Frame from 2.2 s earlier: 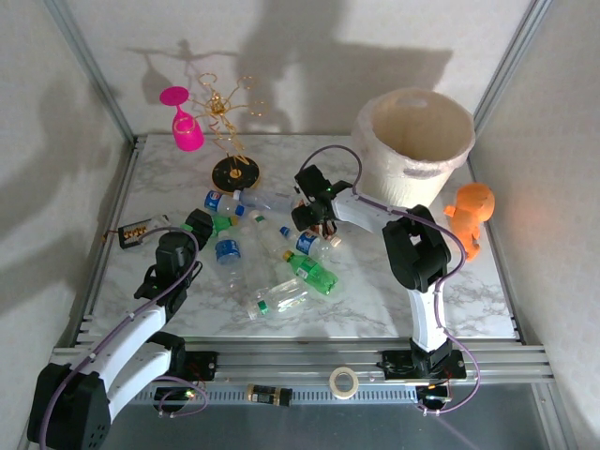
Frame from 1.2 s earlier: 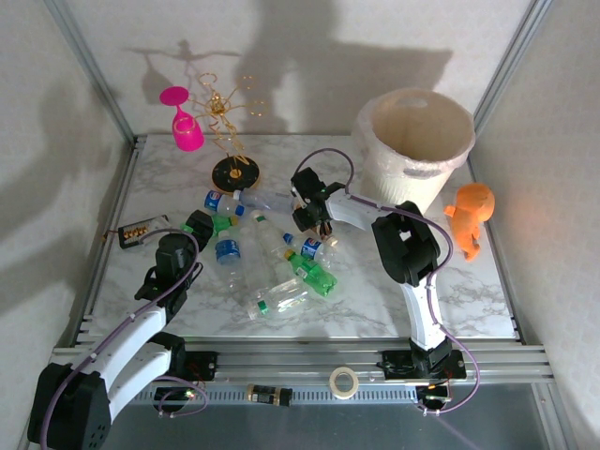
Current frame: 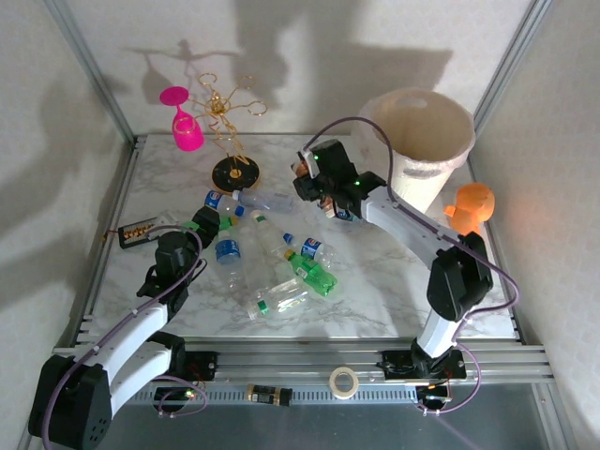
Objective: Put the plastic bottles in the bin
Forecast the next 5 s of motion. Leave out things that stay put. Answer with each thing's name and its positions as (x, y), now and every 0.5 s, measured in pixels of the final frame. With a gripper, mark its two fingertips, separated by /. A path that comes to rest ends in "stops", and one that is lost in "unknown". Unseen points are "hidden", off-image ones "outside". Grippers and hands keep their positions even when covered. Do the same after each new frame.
brown tea bottle: (312, 185) (328, 149) (410, 99) (420, 111) (409, 137) hidden hidden hidden hidden hidden hidden
robot's left gripper: (193, 230)/(209, 209) (196, 226)/(212, 207) (211, 225)/(228, 209) (231, 219)/(253, 208) (233, 222)/(256, 212) (228, 222)/(253, 211) (210, 218)/(234, 204) (185, 219)/(209, 199) (177, 201)/(201, 181) (193, 200)/(215, 180) (198, 207)/(217, 185)
robot's right gripper: (301, 183)/(317, 175) (315, 145)/(333, 137) (395, 92)/(417, 91) (414, 97)/(434, 100) (406, 107)/(431, 112) (399, 104)/(434, 110) (363, 122)/(398, 118) (311, 184)/(340, 173) (306, 201)/(334, 192) (306, 205)/(334, 196) (308, 207)/(337, 198)

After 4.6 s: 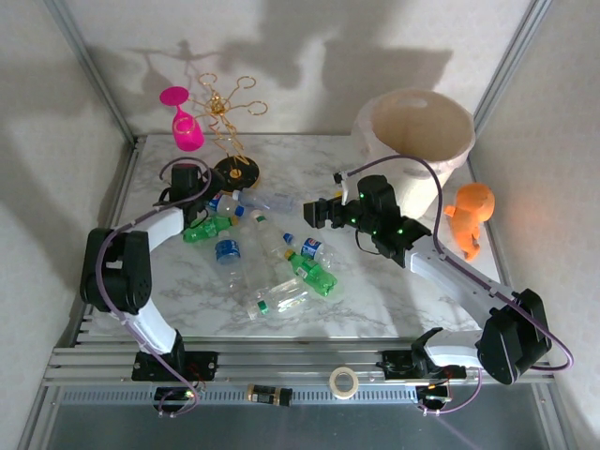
clear Pepsi bottle: (217, 202) (217, 201) (216, 200) (211, 195) (217, 196) (248, 204) (272, 205) (276, 203) (292, 188) (340, 148) (406, 98)
robot's left gripper: (194, 201)/(215, 179) (199, 208)/(217, 186) (201, 204)/(214, 189) (192, 195)/(203, 180) (200, 192)/(211, 180) (235, 194)/(245, 185) (259, 200)/(268, 191) (260, 202)/(274, 189) (230, 193)/(247, 177) (224, 207)/(243, 189) (246, 207)/(268, 193)
robot's right gripper: (306, 206)/(334, 197) (309, 207)/(337, 198) (311, 205)/(340, 196) (310, 206)/(340, 197) (297, 214)/(322, 203) (275, 227)/(293, 212) (267, 230)/(281, 218) (270, 227)/(279, 220) (281, 214)/(292, 207) (327, 160)/(342, 154) (392, 114)/(412, 113)

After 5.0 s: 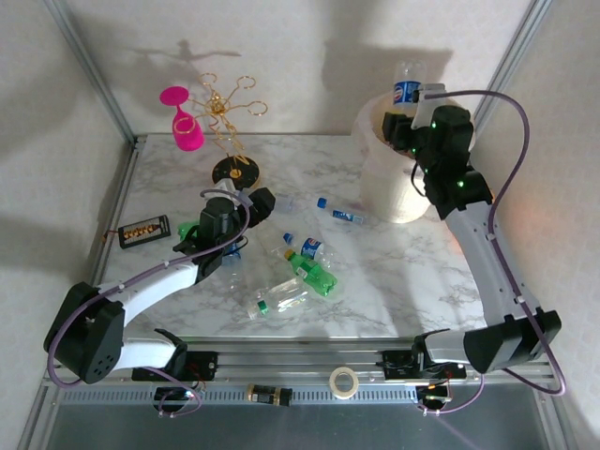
clear Pepsi bottle: (406, 98) (419, 102) hidden hidden hidden hidden hidden hidden hidden hidden hidden
small blue-capped bottle: (343, 212) (343, 212) (343, 212) (343, 212) (343, 212) (343, 212) (343, 212) (341, 215) (338, 219) (336, 220) (333, 201)
robot's left gripper: (246, 207)/(268, 193) (243, 212)/(266, 198) (243, 213)/(266, 199) (240, 211)/(262, 196) (220, 211)/(241, 194) (211, 214)/(231, 195) (208, 216)/(228, 197) (205, 220)/(224, 200) stops
robot's right gripper: (391, 114)/(412, 113) (406, 117)/(426, 118) (397, 119)/(432, 122) (398, 108)/(438, 109) (326, 156)/(358, 142) (303, 204)/(331, 186) (322, 216)/(345, 195) (327, 218)/(350, 198) (326, 224)/(344, 209) (328, 224)/(340, 215) (325, 213)/(336, 205)

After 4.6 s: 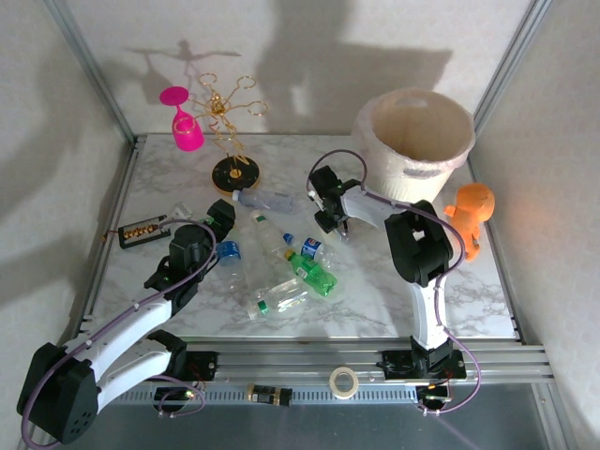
small blue-capped bottle: (336, 220) (332, 196) (328, 173) (345, 134) (394, 105) (418, 116) (419, 145) (420, 157) stops
robot's left gripper: (205, 222)/(223, 202) (206, 222)/(224, 202) (208, 222)/(226, 202) (208, 222)/(225, 202) (205, 220)/(222, 200) (202, 220)/(219, 200) (199, 222)/(218, 202) (201, 220)/(224, 200) (204, 250)/(231, 233) (211, 276)/(237, 261) (213, 280)/(233, 269)
robot's right gripper: (328, 224)/(340, 215) (323, 209)/(335, 201) (315, 176)/(327, 167) (329, 132)/(344, 124) (391, 94)/(409, 92) (413, 106)/(429, 108) (405, 101)/(441, 106) (348, 130)/(384, 125) (293, 202)/(320, 192) (295, 207)/(322, 200) (294, 209)/(321, 202)

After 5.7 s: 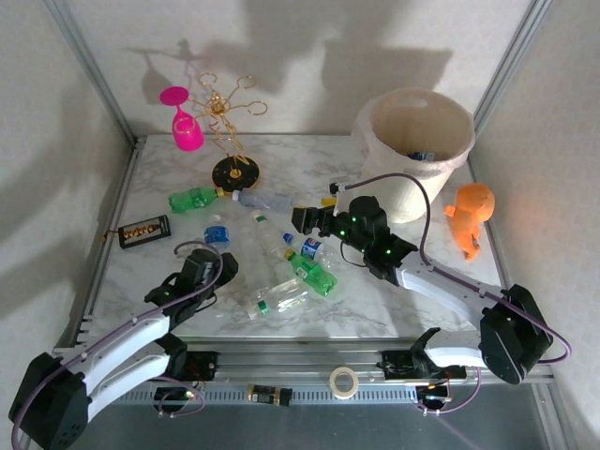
blue-label water bottle with white cap: (217, 248) (225, 225) (243, 223) (260, 221) (277, 219) (326, 165) (388, 118) (413, 117) (412, 147) hidden hidden
robot's left gripper: (215, 269)/(229, 260) (226, 246)/(238, 238) (259, 236)/(272, 235) (275, 237)/(288, 238) (272, 236)/(293, 237) (230, 230)/(253, 221) (224, 242)/(245, 228) (223, 244)/(244, 229) (219, 244)/(239, 228) (201, 202)/(224, 184) (183, 179)/(214, 172)
robot's right gripper: (294, 209)/(321, 202) (283, 209)/(306, 201) (269, 216)/(287, 208) (270, 216)/(282, 211) (272, 215)/(283, 210) (311, 176)/(326, 171) (387, 101)/(409, 101) (408, 115)/(432, 118) (405, 104)/(445, 108) (350, 144)/(383, 138) (316, 191)/(342, 183)

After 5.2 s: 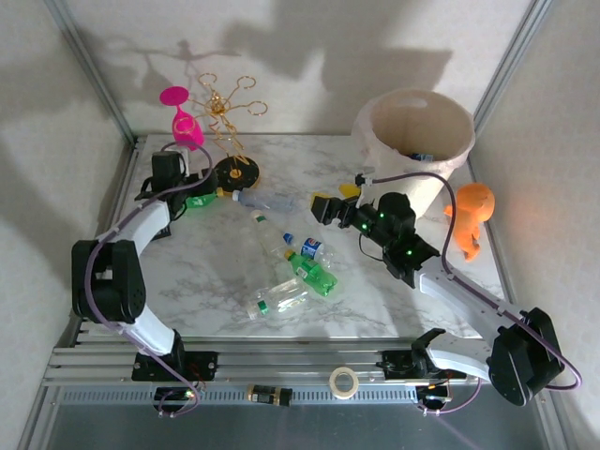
green bottle with yellow cap: (195, 198) (195, 198) (195, 202) (194, 206) (197, 209) (202, 208) (204, 205) (206, 206) (209, 208) stops
robot's left gripper: (178, 180)/(209, 176) (179, 182)/(209, 179) (183, 191)/(212, 186) (184, 202)/(214, 195) (186, 203)/(217, 198) (196, 212)/(227, 207) (193, 186)/(224, 184) (192, 195)/(222, 193) (198, 217)/(228, 213) (203, 225)/(226, 223) (204, 215)/(222, 212)
robot's right gripper: (313, 196)/(339, 188) (305, 202)/(330, 194) (306, 203)/(332, 196) (308, 204)/(334, 197) (308, 204)/(334, 197) (304, 206)/(330, 200) (303, 205)/(330, 198) (304, 202)/(330, 195) (303, 202)/(329, 196) stops

